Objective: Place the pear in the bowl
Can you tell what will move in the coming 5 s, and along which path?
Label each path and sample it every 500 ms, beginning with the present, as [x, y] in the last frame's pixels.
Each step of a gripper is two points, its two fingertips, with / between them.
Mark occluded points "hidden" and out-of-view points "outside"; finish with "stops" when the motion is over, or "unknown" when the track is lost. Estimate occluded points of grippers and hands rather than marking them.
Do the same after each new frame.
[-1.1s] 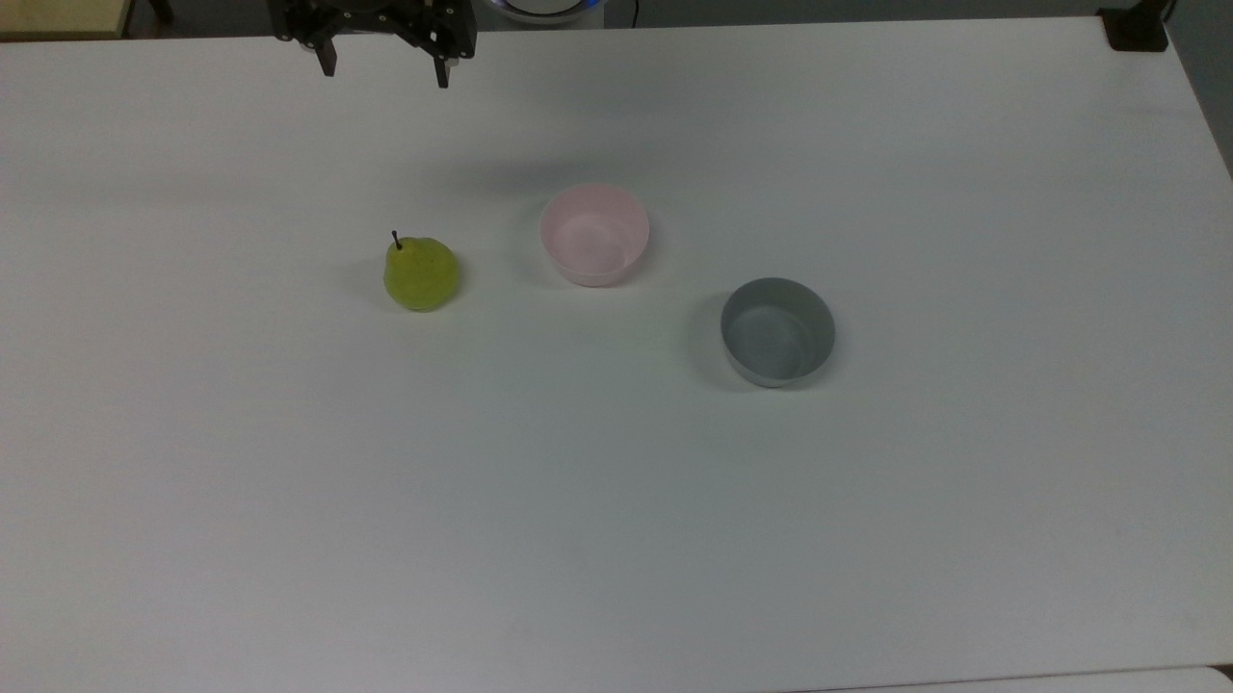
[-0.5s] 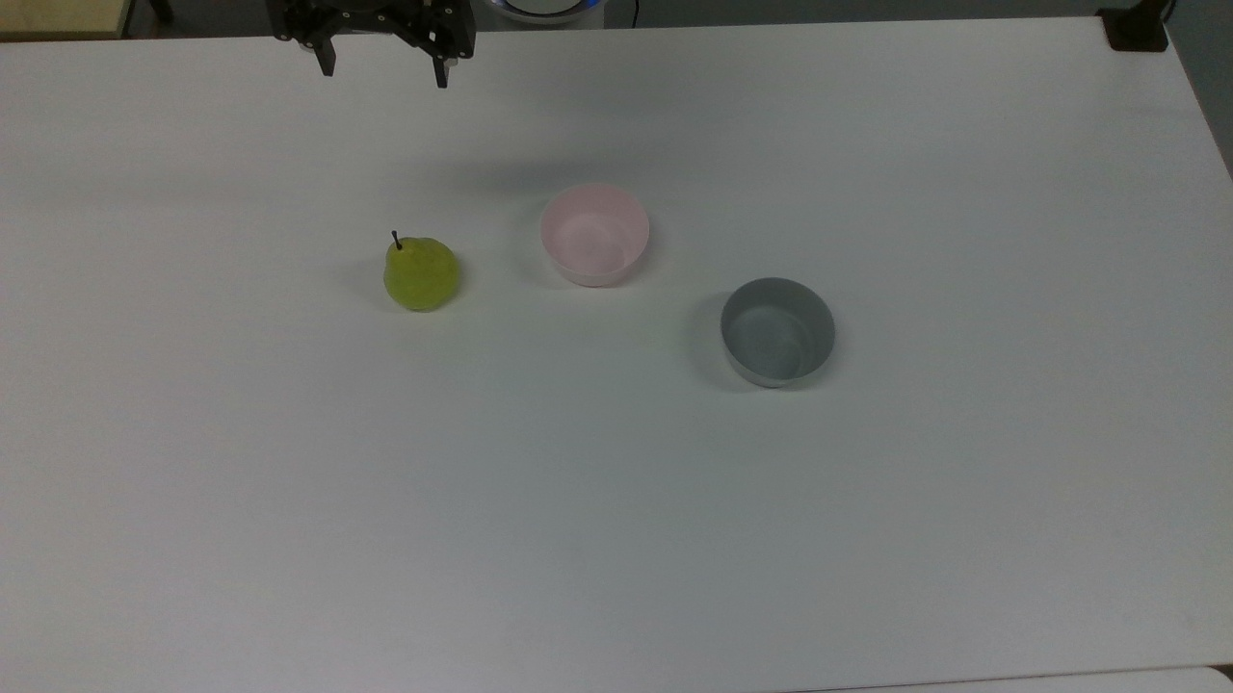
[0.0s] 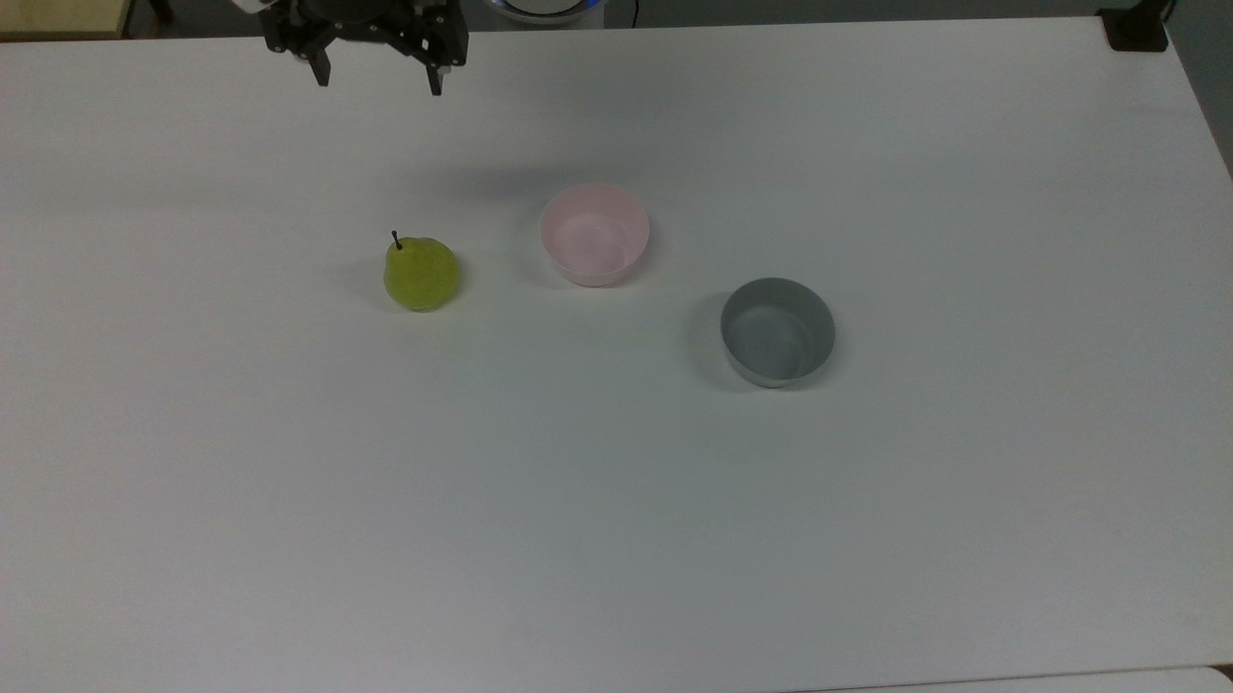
green pear: [422, 273] [422, 273] [423, 273] [424, 272] [418, 258] [410, 228] [433, 174] [551, 173] [585, 196] [599, 228] [599, 234]
gripper: [332, 79]/[433, 89] [326, 173]/[420, 178] [366, 248]/[453, 248] [387, 259]/[469, 255] [390, 269]/[459, 265] [370, 227]/[445, 224] [393, 173]/[472, 167] [523, 175]/[597, 160] [549, 201]/[617, 185] [567, 239]/[630, 222] [563, 240]/[638, 221]

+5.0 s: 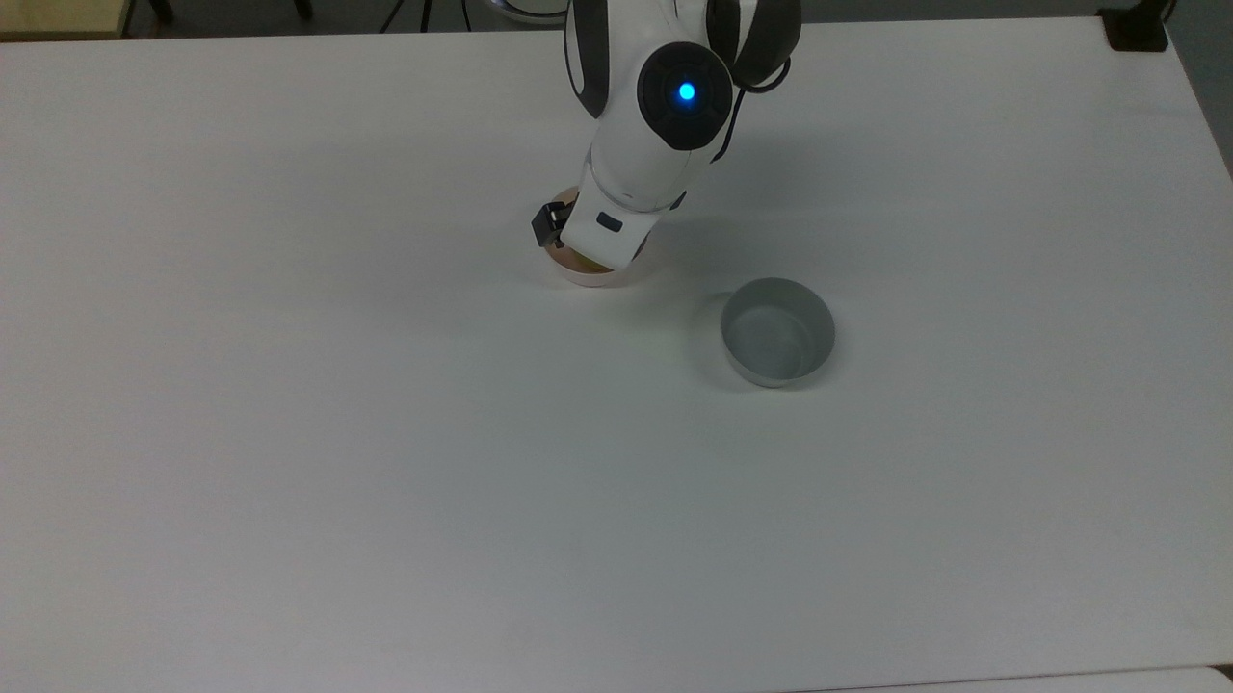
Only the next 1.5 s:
gripper: [563, 240]/[638, 220] [547, 206]/[631, 189] [485, 155]/[579, 145] [353, 136]/[450, 142]

